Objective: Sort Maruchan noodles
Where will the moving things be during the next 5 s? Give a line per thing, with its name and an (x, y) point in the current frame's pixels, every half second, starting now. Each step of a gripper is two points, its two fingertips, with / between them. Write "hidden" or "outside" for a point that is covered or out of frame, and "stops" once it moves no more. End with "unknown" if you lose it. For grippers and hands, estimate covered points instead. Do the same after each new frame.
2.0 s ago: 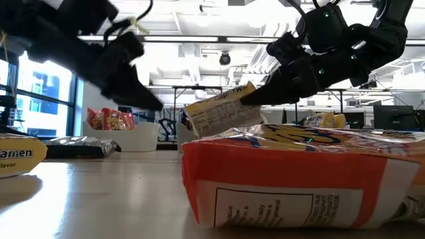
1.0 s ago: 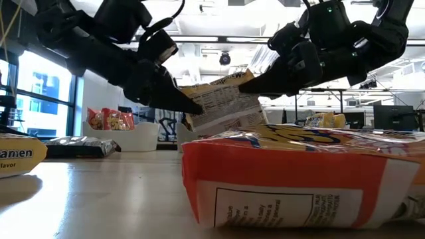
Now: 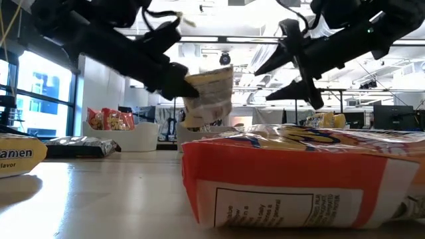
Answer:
yellow Maruchan noodle packet: (209, 98) (234, 95) (242, 88) (251, 81) (247, 82) (247, 69) (291, 80) (308, 93) (307, 107) (307, 121) (309, 127)
robot's left gripper: (195, 93)/(197, 94) (223, 91)/(224, 92) (241, 78)/(243, 80) (243, 78)/(244, 79) (249, 77)/(253, 81) (247, 99)/(251, 104) (245, 63)/(246, 62) (246, 51)/(246, 50) (246, 50)/(247, 49) (246, 53)/(246, 52) (244, 62)/(244, 62)
robot's right gripper: (254, 76)/(264, 97) (246, 68)/(256, 94) (246, 61)/(254, 87) (249, 66)/(255, 84) (251, 70)/(255, 81) (252, 60)/(254, 70) (285, 64)/(291, 69) (305, 103)/(312, 103) (304, 120)/(310, 120) (299, 117)/(306, 118) (305, 129)/(313, 129)

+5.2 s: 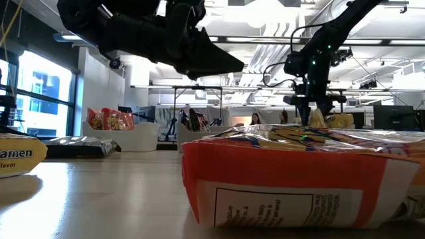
robot's left gripper: (242, 66)/(243, 66) (242, 66)/(243, 66) (245, 56)/(245, 55) (247, 49)/(247, 48) (208, 60)/(208, 59) (177, 87)/(177, 85) (100, 119)/(98, 119) (69, 135)/(64, 140) (54, 156)/(51, 159) (86, 122)/(86, 122) (83, 110)/(82, 110)
robot's right gripper: (304, 126)/(315, 126) (298, 101)/(304, 100) (301, 120)/(301, 120) (305, 118)/(305, 118) (282, 76)/(282, 76) (279, 64)/(279, 64) (279, 60)/(279, 60) (279, 59)/(279, 59) (278, 58)/(278, 58) (271, 63)/(271, 66) (233, 77)/(233, 84)

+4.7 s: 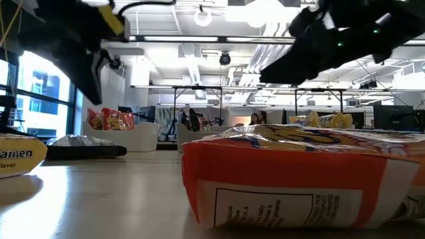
black Fire Noodle packet: (83, 148) (83, 148) (82, 148) (82, 147) (104, 129) (109, 124) (112, 120) (115, 116) (115, 111) (114, 106) (112, 107)
robot's left gripper: (99, 104)/(99, 104) (73, 127)/(68, 130) (70, 151)/(61, 161) (65, 147)/(64, 147) (97, 103)/(97, 103) (110, 93)/(110, 93) (119, 87)/(119, 87) (123, 55)/(121, 51) (72, 66)/(57, 55) (93, 97)/(81, 99) (103, 102)/(95, 101)
robot's right gripper: (260, 74)/(258, 80) (226, 81)/(226, 88) (224, 81)/(224, 86) (222, 89)/(221, 90) (166, 101)/(167, 97) (133, 110)/(136, 101) (134, 110)/(135, 106) (134, 108)/(135, 107) (133, 101)/(134, 102) (134, 91)/(135, 93) (133, 88)/(134, 90)

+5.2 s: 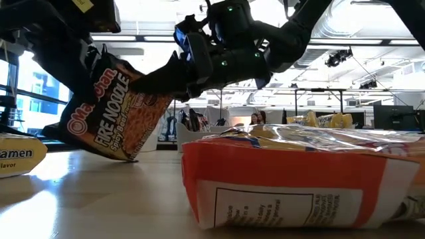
black Fire Noodle packet: (112, 108) (115, 104) (158, 77) (192, 76) (208, 93) (208, 111) (208, 120) (207, 122) (207, 125) (209, 129) (210, 133)
robot's left gripper: (98, 103)/(93, 103) (101, 96)/(101, 96) (150, 67)/(151, 67) (182, 66)/(182, 66) (207, 88)/(207, 88) (204, 107)/(204, 107) (202, 106)/(202, 106) (198, 107)/(198, 107) (197, 110)/(201, 108) (207, 108)/(207, 108) (203, 113)/(210, 112)
robot's right gripper: (133, 87)/(134, 89) (155, 70)/(158, 74) (234, 46)/(235, 47) (252, 59)/(252, 59) (255, 69)/(255, 69) stops

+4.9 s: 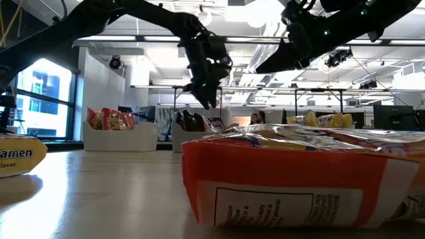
robot's left gripper: (207, 109)/(213, 108) (200, 120)/(207, 119) (208, 118)/(209, 118) (203, 118)/(203, 118) (197, 113)/(197, 113) (198, 114)/(201, 114) (223, 95)/(225, 95) (255, 96)/(256, 96) (258, 108)/(260, 107) (243, 83)/(244, 81) (206, 76)/(206, 74)
robot's right gripper: (256, 71)/(256, 71) (256, 71)/(256, 71) (256, 71)/(256, 71) (256, 71)/(256, 71) (256, 71)/(256, 71) (256, 72)/(256, 72) (255, 73)/(255, 73) (265, 49)/(265, 49) (279, 47)/(279, 47) (290, 68)/(290, 68) (344, 112)/(344, 112)

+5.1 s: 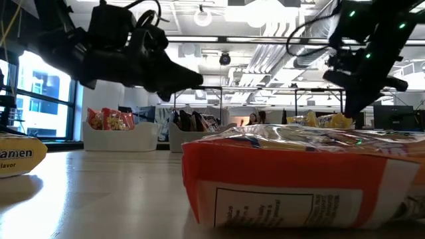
red Maruchan noodle packet: hidden hidden hidden hidden hidden hidden hidden hidden (240, 146) (252, 129) (258, 119)
robot's left gripper: (203, 80)/(202, 78) (200, 88)/(199, 86) (199, 93)/(198, 91) (197, 97)/(197, 94) (194, 105)/(194, 103) (200, 117)/(201, 111) (204, 124)/(204, 114) (228, 153)/(229, 146) (237, 151)/(237, 151) (233, 119)/(233, 119) (230, 101)/(230, 101)
robot's right gripper: (347, 117)/(347, 117) (332, 141)/(332, 141) (301, 143)/(301, 143) (307, 117)/(307, 117) (322, 152)/(322, 152) (275, 158)/(275, 158) (258, 155)/(258, 155) (257, 155)/(257, 155) (256, 153)/(256, 153) (278, 111)/(278, 111) (287, 109)/(286, 119)

